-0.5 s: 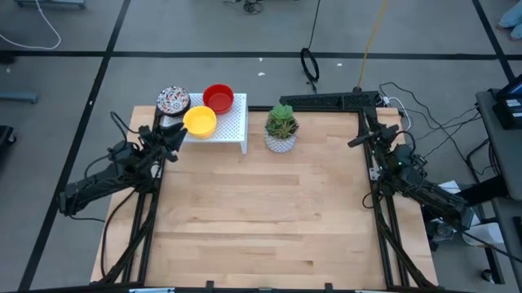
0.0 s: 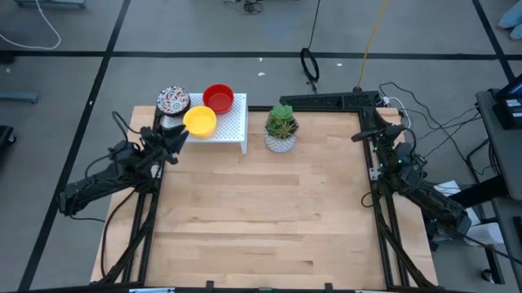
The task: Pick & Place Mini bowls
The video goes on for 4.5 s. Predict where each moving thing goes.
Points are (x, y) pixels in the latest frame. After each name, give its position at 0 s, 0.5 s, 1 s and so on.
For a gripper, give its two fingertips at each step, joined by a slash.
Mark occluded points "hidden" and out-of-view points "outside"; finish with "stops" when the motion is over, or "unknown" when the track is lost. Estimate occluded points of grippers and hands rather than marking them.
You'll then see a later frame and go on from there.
robot's left gripper: (186, 125)/(189, 131) (197, 137)/(199, 145) (194, 133)/(198, 140) stops

